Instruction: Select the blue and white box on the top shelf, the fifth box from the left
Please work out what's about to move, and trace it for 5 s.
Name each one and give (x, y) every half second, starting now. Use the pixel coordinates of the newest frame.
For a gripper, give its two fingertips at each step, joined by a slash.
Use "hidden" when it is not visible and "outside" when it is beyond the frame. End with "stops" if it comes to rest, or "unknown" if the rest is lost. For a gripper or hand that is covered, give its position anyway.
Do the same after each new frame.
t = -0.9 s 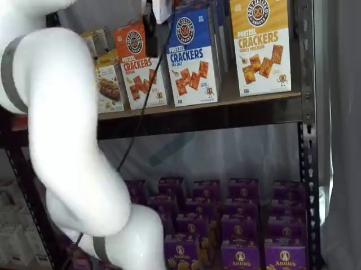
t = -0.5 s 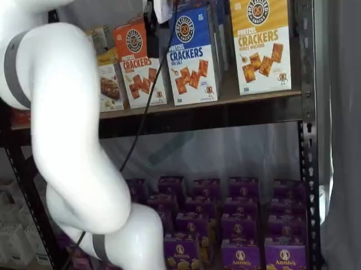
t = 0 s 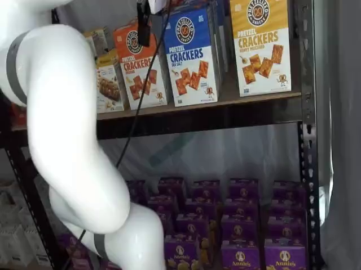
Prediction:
blue and white pretzel crackers box: (191, 56) (191, 56) (191, 56) (191, 56) (191, 56) (190, 57) (189, 58) (188, 59) (188, 59) (185, 61) (182, 62)
black robot gripper: (143, 46)/(148, 43) (141, 34)/(146, 32) (153, 27)/(158, 25) (168, 29)/(172, 26) (174, 33)/(179, 30) (176, 36)/(181, 33) (177, 40)/(182, 37) (176, 44)/(181, 40) (176, 45)/(181, 41) (173, 45)/(178, 41) (169, 45)/(175, 42)

